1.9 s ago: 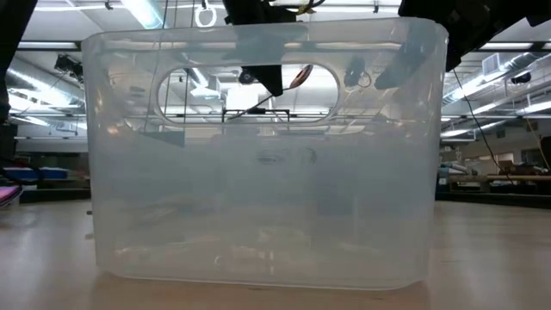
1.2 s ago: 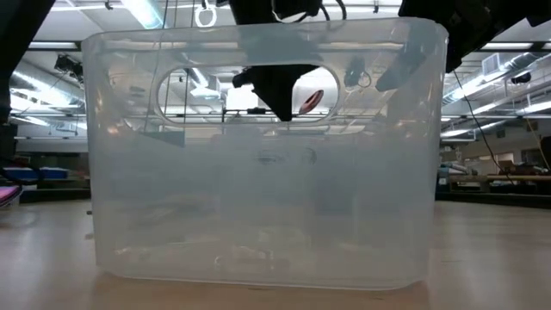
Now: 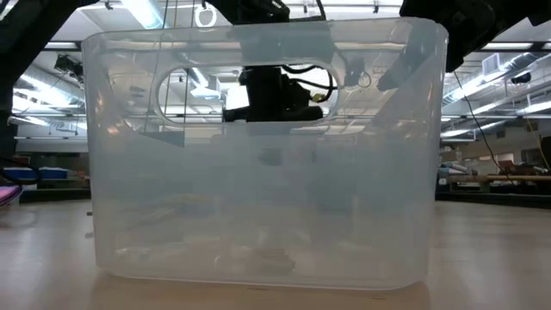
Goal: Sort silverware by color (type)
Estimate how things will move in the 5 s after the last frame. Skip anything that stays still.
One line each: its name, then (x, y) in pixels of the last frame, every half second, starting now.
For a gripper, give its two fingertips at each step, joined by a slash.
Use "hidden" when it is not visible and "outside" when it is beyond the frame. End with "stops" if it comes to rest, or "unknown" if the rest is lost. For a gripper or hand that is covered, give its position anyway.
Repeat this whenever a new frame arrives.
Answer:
wooden-handled utensil: (129, 209) (110, 215) stops
robot's left gripper: (274, 165)/(275, 165) (271, 176)/(273, 177) (268, 153)/(280, 154) (253, 124)/(266, 122) (222, 116)/(235, 115) (193, 105)/(207, 101) (170, 95)/(186, 90) (108, 75)/(126, 68) outside/(22, 49) outside outside
robot's right gripper: (380, 83)/(378, 88) (381, 83)/(379, 88) (380, 83)/(378, 87) (380, 82)/(378, 87) (380, 82)/(378, 86) (381, 83)/(379, 88) (381, 83)/(379, 88) (375, 73)/(373, 77) (367, 57)/(365, 62) stops

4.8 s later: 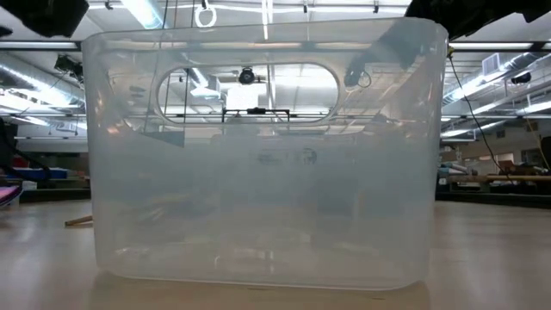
shiny pink spoon: (7, 195) (7, 195) (8, 196) (15, 198) (29, 186) (52, 152) (95, 128) (167, 120) (200, 115) (229, 120) (249, 118)
robot's left gripper: outside outside outside outside outside (27, 151)/(28, 151) (112, 132)/(113, 132) (162, 123)/(163, 123) (197, 119)/(198, 119) (232, 121)/(233, 121) (252, 121)/(253, 121)

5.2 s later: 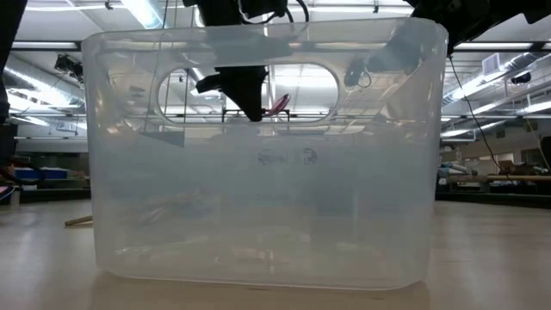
shiny pink spoon: (257, 117) (270, 113) (275, 109) (277, 122) (276, 142) hidden hidden hidden hidden hidden hidden
robot's left gripper: (257, 120)/(259, 120) (270, 116)/(271, 116) (275, 114)/(276, 114) (279, 128)/(280, 128) (275, 144)/(276, 144) (268, 168)/(269, 168) (264, 172)/(274, 172) (265, 162)/(278, 162) (262, 135)/(275, 133) (252, 107)/(264, 104) (215, 77)/(228, 70)

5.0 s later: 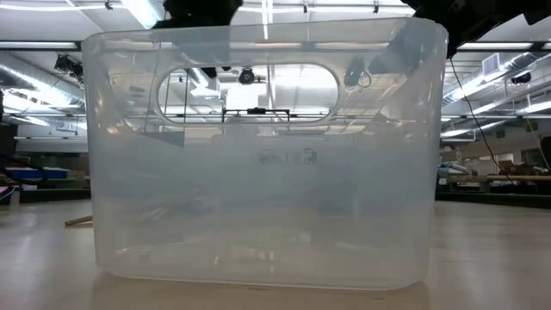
robot's left gripper: (215, 77)/(228, 70) (168, 59)/(183, 48) (85, 44)/(100, 28) outside outside outside outside outside outside outside outside
robot's right gripper: (373, 65)/(370, 70) (373, 70)/(370, 75) (377, 49)/(372, 56) (368, 35)/(363, 41) (371, 28)/(365, 34) (375, 38)/(369, 43) (374, 25)/(367, 31) (373, 20)/(366, 26) (377, 21)/(370, 27) (381, 21)/(373, 28) (383, 22)/(374, 29)

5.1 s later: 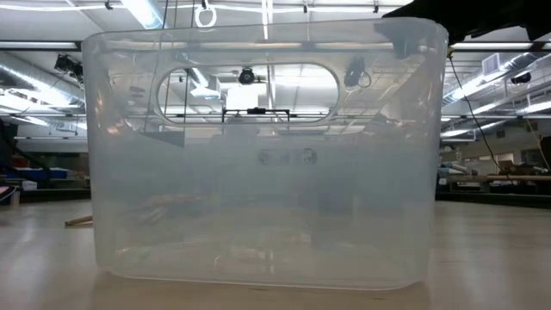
green-handled spoon: hidden hidden hidden hidden (29, 123) (53, 133) (104, 135) (161, 121) (216, 102) (253, 107) (268, 119)
robot's left gripper: outside outside outside outside outside (62, 137)/(65, 137) (143, 141)/(145, 140) (188, 127)/(190, 126) (234, 100)/(235, 99) (269, 96)/(270, 95) (277, 119)/(279, 119)
robot's right gripper: (384, 22)/(375, 29) (386, 21)/(377, 27) (386, 21)/(377, 28) (386, 21)/(377, 28) (391, 33)/(381, 39) (391, 33)/(381, 39) (392, 36)/(382, 42) (393, 40)/(383, 45) (392, 44)/(383, 49) (393, 47)/(384, 52) (395, 52)/(385, 56)

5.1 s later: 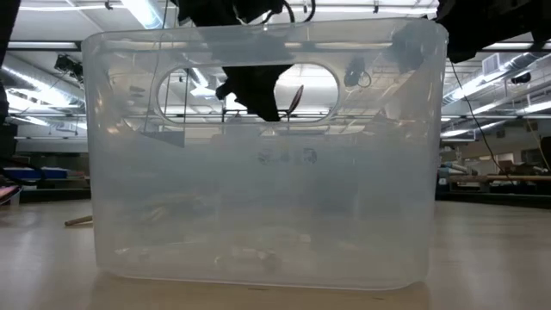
green-handled spoon: (270, 121) (272, 123) (267, 142) hidden hidden hidden hidden hidden hidden hidden hidden
robot's left gripper: (277, 122)/(278, 121) (277, 126)/(278, 126) (272, 141)/(273, 141) (269, 158)/(270, 158) (264, 158)/(273, 158) (264, 140)/(273, 138) (259, 122)/(268, 118) (245, 113)/(254, 106) (240, 111)/(250, 104) (203, 121)/(214, 115) (181, 136)/(193, 134)

